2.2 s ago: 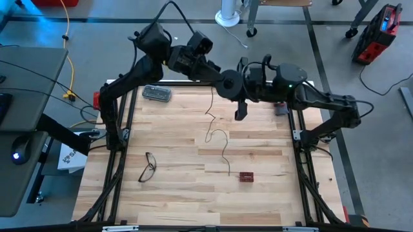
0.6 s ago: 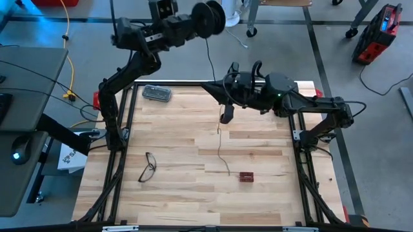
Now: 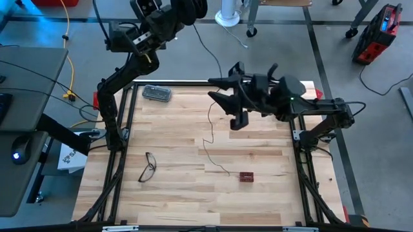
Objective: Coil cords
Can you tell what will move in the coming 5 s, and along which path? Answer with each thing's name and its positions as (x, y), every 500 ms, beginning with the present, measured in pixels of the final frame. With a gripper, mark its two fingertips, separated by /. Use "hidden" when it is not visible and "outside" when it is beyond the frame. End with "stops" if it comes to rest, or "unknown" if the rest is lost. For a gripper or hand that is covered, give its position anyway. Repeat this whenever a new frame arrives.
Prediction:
black cord spool: (190, 8) (182, 8) (175, 8) (174, 9) (182, 12) (186, 14) (189, 14) (190, 14) (188, 21) (189, 56) (202, 78)
thin dark cord: (212, 106) (203, 107) (195, 107) (190, 106) (192, 103) (191, 101) (192, 101) (192, 101) (211, 103) (224, 106) (225, 111)
robot's left gripper: (179, 7)/(179, 7) (164, 14)/(164, 14) (170, 8)/(170, 8) (163, 17)/(163, 17) (175, 17)/(175, 17) (177, 17)/(177, 17) (181, 17)/(181, 17) (181, 16)/(181, 16) (179, 22)/(179, 22) (183, 53)/(183, 53) (191, 71)/(191, 71)
robot's right gripper: (208, 92)/(208, 81) (207, 94)/(205, 82) (210, 112)/(204, 101) (201, 86)/(204, 75) (201, 78)/(204, 67) (196, 77)/(199, 67) (195, 73)/(198, 65) (197, 70)/(197, 70) (218, 89)/(218, 89) (230, 85)/(230, 85) (235, 78)/(235, 78)

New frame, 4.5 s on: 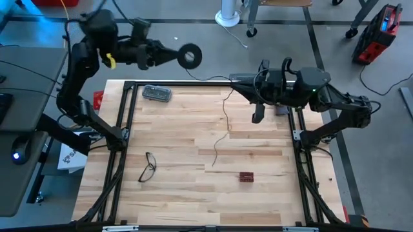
black cord spool: (189, 56) (202, 78) (214, 90) (227, 95) (226, 88) (224, 77) (219, 60) (213, 43) (208, 35) (202, 27) (198, 20)
thin dark cord: (224, 106) (225, 111) (226, 118) (228, 126) (211, 120) (200, 116) (197, 113) (196, 111) (196, 108) (196, 104) (196, 101)
robot's left gripper: (183, 53)/(183, 53) (191, 71)/(191, 71) (216, 92)/(216, 92) (221, 90)/(221, 90) (218, 80)/(218, 80) (215, 73)/(215, 73) (212, 57)/(212, 57) (203, 39)/(202, 39) (201, 31)/(201, 31) (189, 23)/(189, 23) (189, 21)/(189, 21)
robot's right gripper: (230, 85)/(230, 85) (235, 78)/(235, 78) (236, 76)/(236, 76) (234, 76)/(234, 76) (219, 75)/(219, 75) (208, 72)/(208, 72) (200, 74)/(200, 74) (200, 71)/(200, 71) (201, 65)/(201, 65) (196, 73)/(197, 68) (196, 72)/(197, 68)

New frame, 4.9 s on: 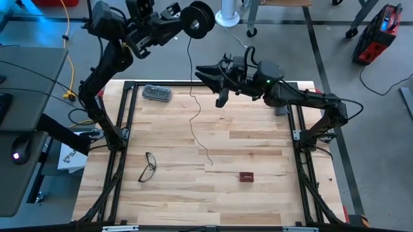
black cord spool: (197, 20) (199, 19) (200, 19) (192, 15) (188, 28) (187, 42) (188, 41) (189, 43) (186, 43) (183, 51) (186, 71)
thin dark cord: (196, 101) (196, 101) (197, 101) (201, 100) (194, 103) (185, 107) (186, 107) (188, 108) (188, 109) (199, 110) (216, 109)
robot's left gripper: (188, 22)/(187, 22) (190, 21)/(190, 21) (190, 21)/(190, 21) (186, 15)/(186, 15) (175, 20)/(175, 21) (179, 40)/(179, 40) (180, 39)/(180, 39) (180, 41)/(180, 41) (180, 41)/(180, 41) (173, 50)/(173, 50) (176, 65)/(176, 65)
robot's right gripper: (196, 72)/(197, 67) (192, 79)/(193, 74) (192, 77)/(192, 73) (196, 81)/(196, 81) (202, 90)/(202, 90) (205, 92)/(205, 92) (185, 101)/(186, 91) (177, 101)/(179, 92) (179, 98)/(179, 97) (201, 109)/(201, 109) (224, 94)/(224, 94)

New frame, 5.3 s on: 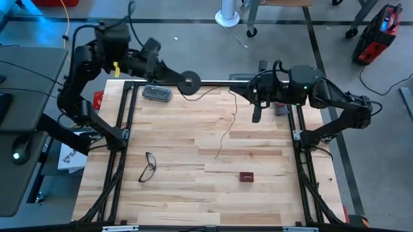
black cord spool: (188, 83) (194, 100) (223, 105) (230, 87) (213, 55) (188, 30) stops
thin dark cord: (226, 108) (225, 110) (217, 119) (210, 115) (200, 102) (185, 90) (182, 88) (183, 89) (185, 88) (189, 86) (193, 87)
robot's left gripper: (183, 78)/(183, 78) (188, 94)/(188, 94) (217, 99)/(217, 99) (224, 82)/(224, 82) (207, 49)/(207, 49) (176, 29)/(176, 29) (181, 37)/(181, 38) (180, 36)/(180, 36) (180, 34)/(180, 34) stops
robot's right gripper: (230, 89)/(230, 89) (233, 83)/(233, 83) (219, 82)/(219, 82) (209, 81)/(209, 81) (204, 81)/(204, 81) (203, 79)/(203, 79) (195, 85)/(199, 76) (183, 85)/(188, 75) (183, 80)/(186, 74) (181, 81)/(184, 75) (187, 82)/(187, 82)

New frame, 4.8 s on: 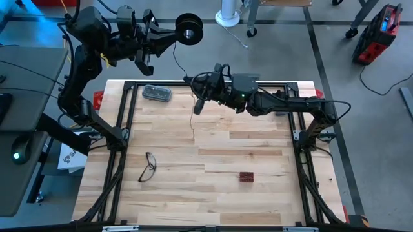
black cord spool: (189, 29) (184, 35) (181, 43) (182, 59) (181, 64) (181, 64) (187, 50) (187, 55) (195, 66) (209, 74) (224, 82)
thin dark cord: (190, 89) (199, 84) (207, 82) (210, 86) (212, 89) (219, 88) (221, 84) (225, 85) (225, 90) (220, 96) (215, 102)
robot's left gripper: (181, 33)/(181, 33) (173, 26)/(173, 26) (175, 47)/(175, 47) (175, 57)/(175, 57) (175, 65)/(175, 65) (174, 65)/(174, 65) (179, 46)/(179, 46) (179, 51)/(179, 51) (192, 79)/(192, 79) (221, 93)/(221, 93) (222, 82)/(222, 82)
robot's right gripper: (184, 78)/(184, 77) (197, 83)/(197, 83) (206, 74)/(206, 74) (207, 74)/(207, 74) (208, 75)/(208, 75) (220, 70)/(220, 70) (222, 71)/(222, 71) (228, 72)/(228, 72) (232, 67)/(232, 67) (234, 63)/(234, 63) (220, 67)/(220, 67)

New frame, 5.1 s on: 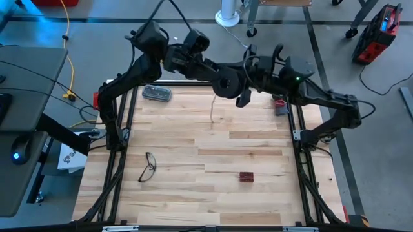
black cord spool: (226, 83) (222, 63) (208, 40) (196, 27) (199, 18) (202, 23) (199, 23) (197, 23) (195, 23) (193, 20) (199, 17)
thin dark cord: (214, 103) (221, 101) (208, 85) (192, 70) (192, 64) (190, 64) (189, 61) (188, 59) (187, 57) (187, 61) (188, 55)
robot's left gripper: (220, 79)/(220, 79) (214, 63)/(214, 63) (199, 39)/(199, 39) (185, 28)/(185, 28) (190, 20)/(190, 20) (193, 23)/(193, 23) (191, 32)/(191, 32) (185, 24)/(185, 24) (186, 25)/(186, 25) (183, 28)/(183, 28) (193, 19)/(193, 19)
robot's right gripper: (218, 66)/(218, 65) (216, 69)/(218, 60) (214, 66)/(217, 59) (216, 49)/(221, 43) (218, 46)/(223, 41) (213, 57)/(216, 51) (245, 32)/(250, 25) (212, 56)/(214, 49) (214, 53)/(217, 46) (216, 58)/(218, 51) (221, 37)/(225, 30)

